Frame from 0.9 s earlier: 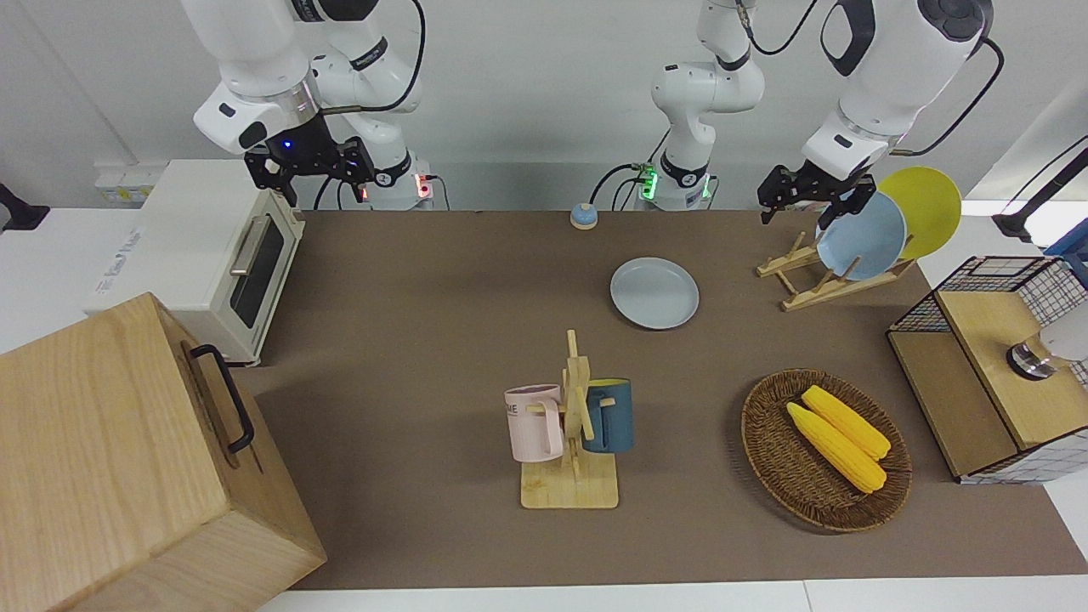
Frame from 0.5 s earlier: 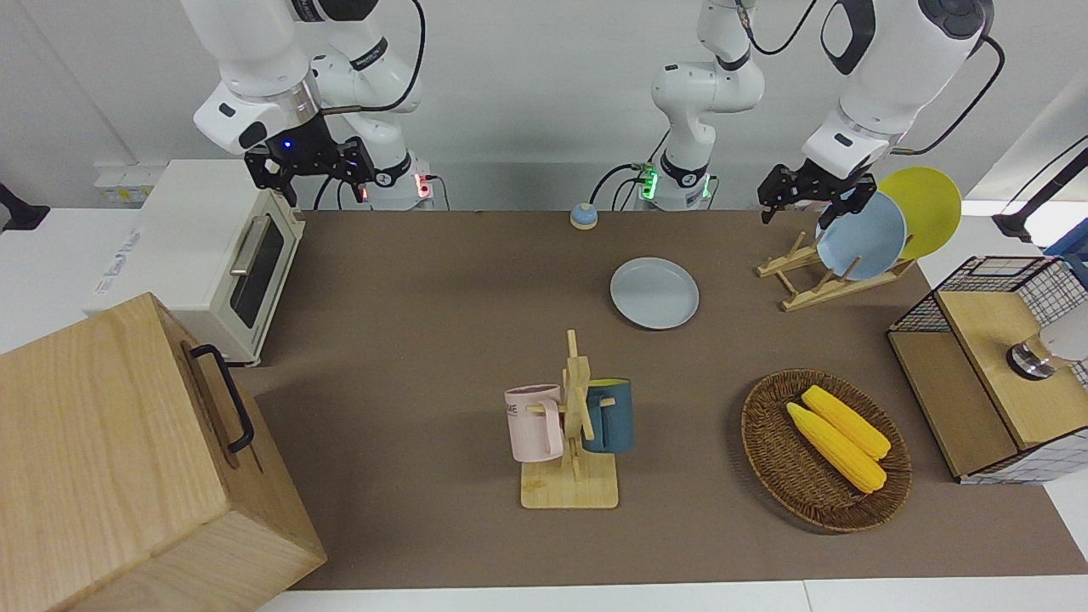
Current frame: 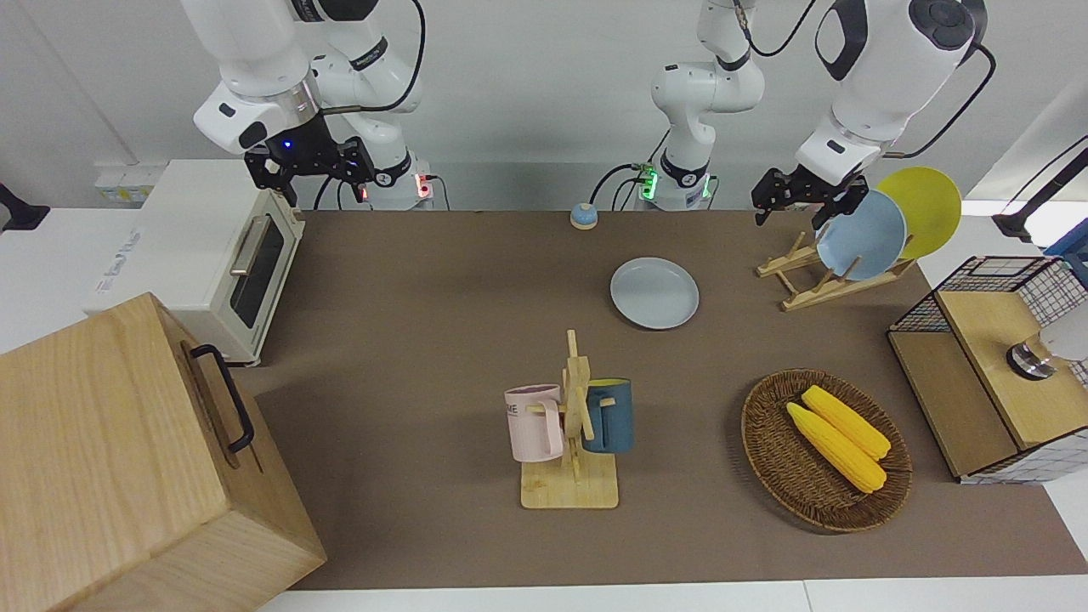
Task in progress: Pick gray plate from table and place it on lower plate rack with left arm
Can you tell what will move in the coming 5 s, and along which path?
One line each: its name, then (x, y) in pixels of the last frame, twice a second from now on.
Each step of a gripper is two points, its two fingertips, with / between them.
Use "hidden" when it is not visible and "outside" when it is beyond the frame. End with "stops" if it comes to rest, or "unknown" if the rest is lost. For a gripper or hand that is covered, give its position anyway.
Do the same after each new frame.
gray plate: (655, 292) (655, 292) (655, 292) (655, 292) (655, 292) (655, 292) (655, 292) (654, 292) (653, 291) (661, 278) (671, 264)
robot's left gripper: (761, 221)/(813, 225) (745, 236)/(795, 239) (717, 263)/(763, 266) (696, 275)/(740, 277) (682, 280)/(722, 283) (675, 283)/(714, 285) (677, 285)/(708, 287) (689, 289)/(693, 290) (692, 290)/(693, 290) (702, 283)/(703, 283) (717, 262)/(718, 262)

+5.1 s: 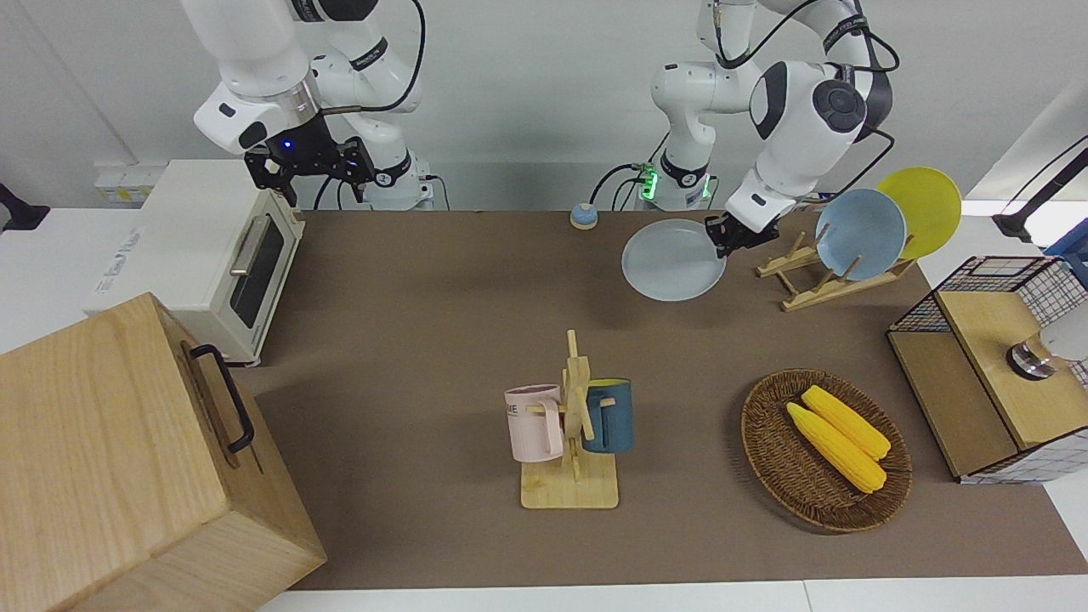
gray plate: (673, 260) (696, 242) (736, 245) (768, 239) (796, 239) (818, 245) (817, 244) (811, 251) (805, 264) stops
robot's left gripper: (721, 254)/(723, 254) (741, 234)/(742, 234) (784, 228)/(785, 227) (829, 208)/(831, 208) (832, 203)/(833, 202) (850, 207)/(851, 206) (848, 204)/(849, 204) (841, 216)/(842, 215) (832, 233)/(845, 226) (808, 241)/(850, 219) (789, 238)/(839, 220)

